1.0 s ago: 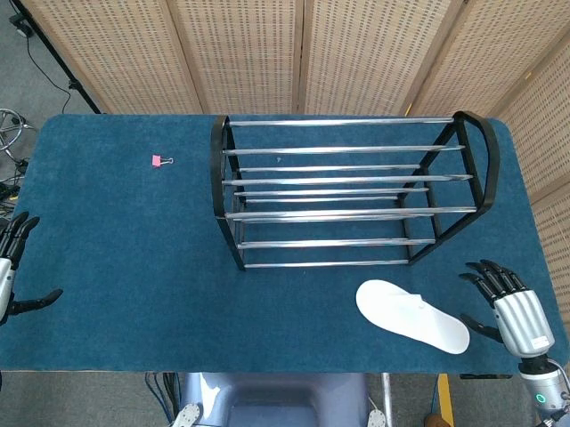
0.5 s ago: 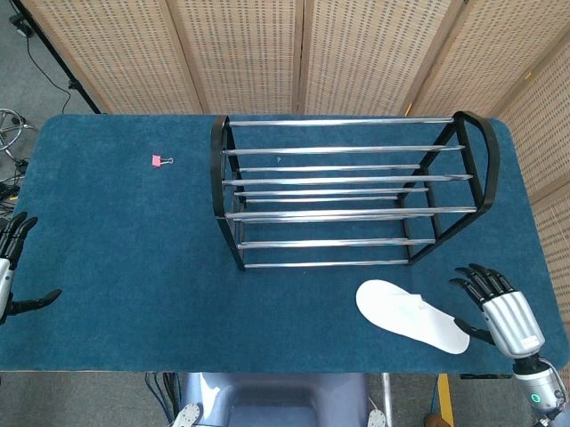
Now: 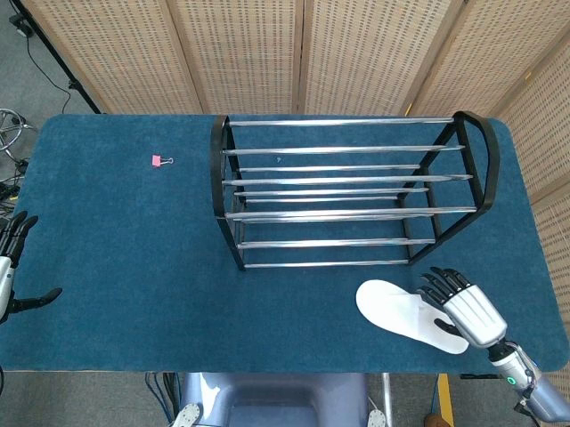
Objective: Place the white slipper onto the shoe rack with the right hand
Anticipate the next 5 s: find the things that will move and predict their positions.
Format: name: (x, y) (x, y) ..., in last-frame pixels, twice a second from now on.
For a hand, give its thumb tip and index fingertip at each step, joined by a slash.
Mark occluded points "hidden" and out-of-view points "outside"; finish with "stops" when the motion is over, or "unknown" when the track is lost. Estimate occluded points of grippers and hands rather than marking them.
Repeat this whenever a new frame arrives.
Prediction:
white slipper: (411, 317) (411, 317) (407, 318) (406, 319) (404, 318) (387, 311) (379, 300) (364, 291) (359, 281) (356, 278) (352, 271)
right robot hand: (435, 320)/(417, 291) (419, 318)/(400, 293) (412, 320)/(398, 302) (411, 317)/(401, 304) (410, 316)/(401, 305) (400, 311)/(391, 301) (391, 300)/(382, 289) (374, 288)/(368, 277) (365, 277)/(360, 265) (361, 272)/(356, 260) (360, 261)/(357, 249)

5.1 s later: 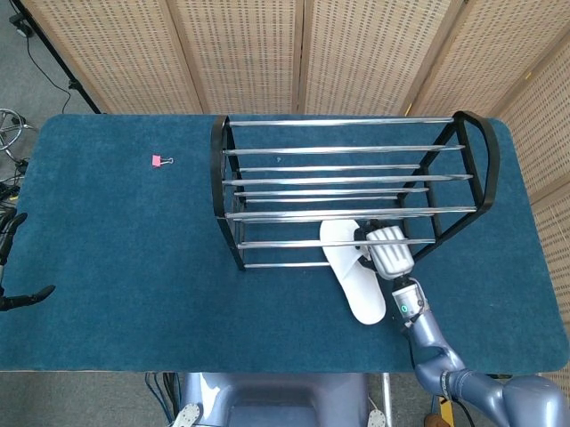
white slipper: (352, 270) (354, 255) (361, 246) (362, 237) stops
left robot hand: (54, 286)/(27, 213) (55, 286)/(27, 213) (53, 286)/(25, 213) (55, 286)/(28, 214) (54, 286)/(28, 214) (54, 286)/(27, 214) (56, 287)/(29, 214) (57, 288)/(30, 215) (58, 288)/(32, 215) (59, 289)/(33, 216) (61, 292)/(37, 220)
right robot hand: (360, 259)/(357, 247) (363, 247)/(362, 234) (367, 236)/(368, 223) (370, 228)/(373, 213) (360, 237)/(363, 198) (357, 246)/(360, 205) (355, 257)/(366, 208) (352, 277)/(351, 242) (352, 303)/(343, 273) (392, 316)/(375, 296) (450, 315)/(440, 288)

